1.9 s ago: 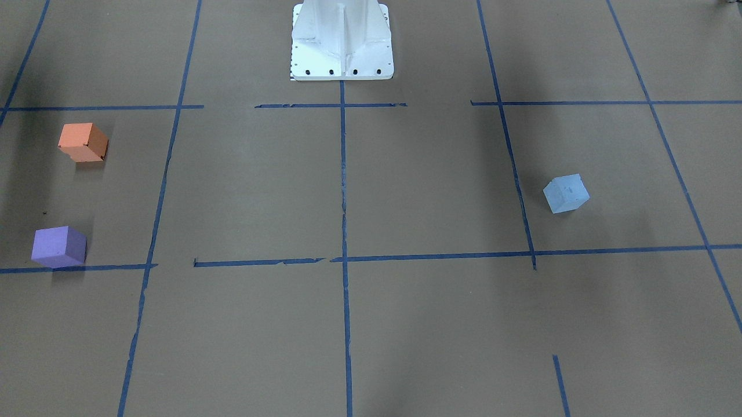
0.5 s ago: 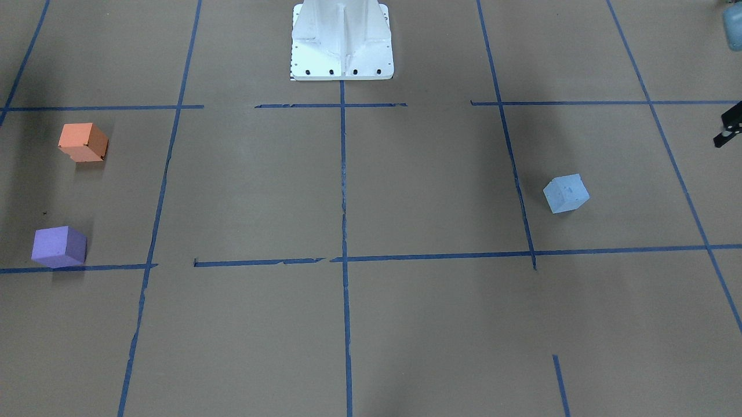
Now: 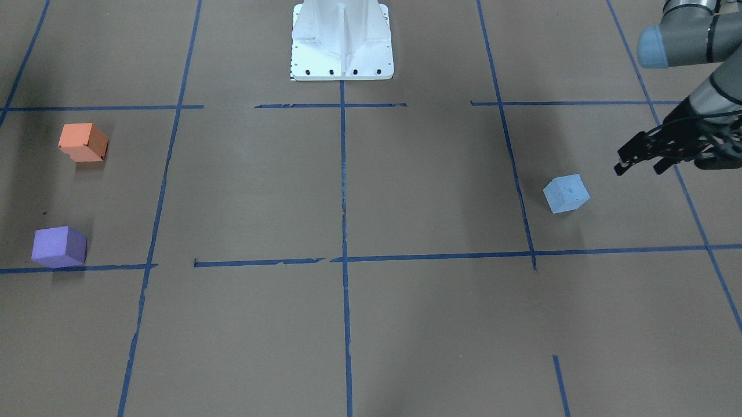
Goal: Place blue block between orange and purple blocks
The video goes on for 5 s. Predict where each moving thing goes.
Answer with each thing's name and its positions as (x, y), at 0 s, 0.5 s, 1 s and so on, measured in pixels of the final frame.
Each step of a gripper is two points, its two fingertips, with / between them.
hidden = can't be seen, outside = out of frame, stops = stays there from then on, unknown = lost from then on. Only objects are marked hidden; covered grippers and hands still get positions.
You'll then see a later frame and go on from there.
light blue block: (566, 193) (566, 193) (566, 193) (547, 194) (477, 197) (407, 200) (354, 202) (349, 201) stops
robot's left gripper: (650, 174)/(614, 175) (595, 194)/(560, 197) (578, 194)/(543, 198) (574, 194)/(543, 197) (539, 202)/(516, 206) (428, 201)/(406, 201) (359, 199)/(336, 200) (369, 195)/(327, 195) (462, 178)/(414, 176) (643, 183)/(589, 174) outside
robot's right gripper: outside outside outside outside outside outside outside outside outside (11, 172)/outside (185, 175)/(135, 185)

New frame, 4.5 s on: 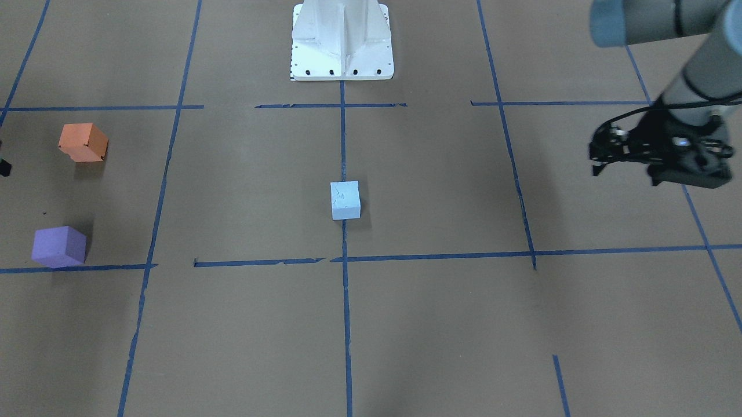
light blue block: (345, 200) (345, 200) (345, 200) (345, 200) (345, 200) (340, 201) (326, 204) (312, 207) (233, 202) (114, 191) (70, 193)
robot's left gripper: (650, 183)/(596, 174) outside outside stops
robot's right gripper: (16, 173)/outside (190, 175)/(141, 184) (317, 169)/(271, 173) (364, 181)/(321, 183) (364, 195)/(323, 197) (361, 199)/(322, 200) (364, 201)/(329, 202) (350, 204)/(326, 204) (238, 206)/(213, 207) (116, 192)/(91, 195) (88, 190)/(63, 192)

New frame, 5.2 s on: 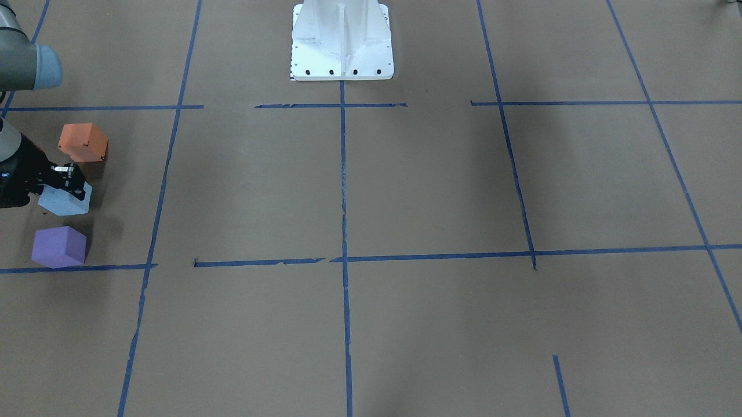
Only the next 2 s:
robot's right gripper: (87, 196)/(63, 198) (101, 192)/(60, 197) (44, 167)/outside outside outside

